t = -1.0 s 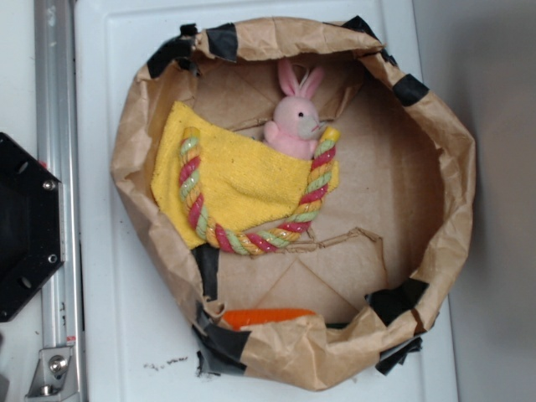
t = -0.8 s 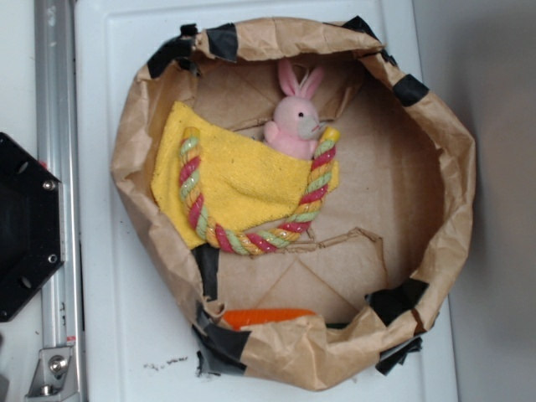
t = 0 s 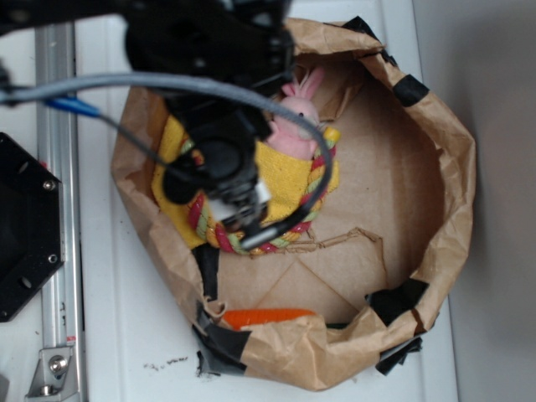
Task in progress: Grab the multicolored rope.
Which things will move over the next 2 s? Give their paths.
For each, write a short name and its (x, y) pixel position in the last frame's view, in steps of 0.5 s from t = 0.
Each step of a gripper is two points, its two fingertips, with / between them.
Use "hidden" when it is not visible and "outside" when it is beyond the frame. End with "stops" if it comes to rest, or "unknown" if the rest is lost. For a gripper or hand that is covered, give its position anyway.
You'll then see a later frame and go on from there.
multicolored twisted rope: (255, 201) (255, 201) (254, 204) (261, 210) (284, 211)
black robot gripper: (194, 105)/(253, 92) (263, 188)/(321, 172) (260, 226)/(312, 212) (272, 226)/(292, 221) (297, 227)/(317, 224)

